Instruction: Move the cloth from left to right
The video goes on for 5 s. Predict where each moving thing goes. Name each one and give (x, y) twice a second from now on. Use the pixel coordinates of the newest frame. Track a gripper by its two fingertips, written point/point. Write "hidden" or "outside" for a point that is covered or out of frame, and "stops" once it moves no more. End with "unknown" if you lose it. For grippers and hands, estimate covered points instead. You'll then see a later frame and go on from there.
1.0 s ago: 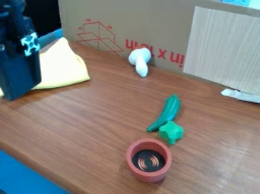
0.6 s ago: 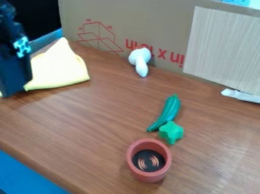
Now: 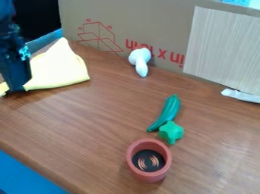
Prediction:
black robot gripper: (19, 89)/(1, 79) (26, 86)/(4, 77) (37, 68)/(16, 60) (48, 49)/(30, 44) (50, 41)/(34, 38) (46, 45)/(33, 40) (51, 58)/(39, 52) (52, 59)/(40, 52) (51, 60)/(41, 55) (50, 54)/(44, 51) (50, 44)/(44, 42)

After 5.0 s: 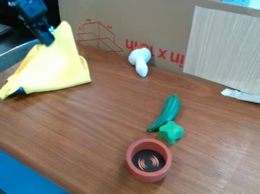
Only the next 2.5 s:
yellow cloth: (53, 67) (52, 71) (51, 74) (50, 85) (50, 101) (50, 113)
black robot gripper: (50, 44)/(44, 42) (45, 56)/(41, 54) (41, 67)/(37, 65) (36, 86)/(33, 78) (32, 108)/(30, 91) (28, 126)/(27, 102)

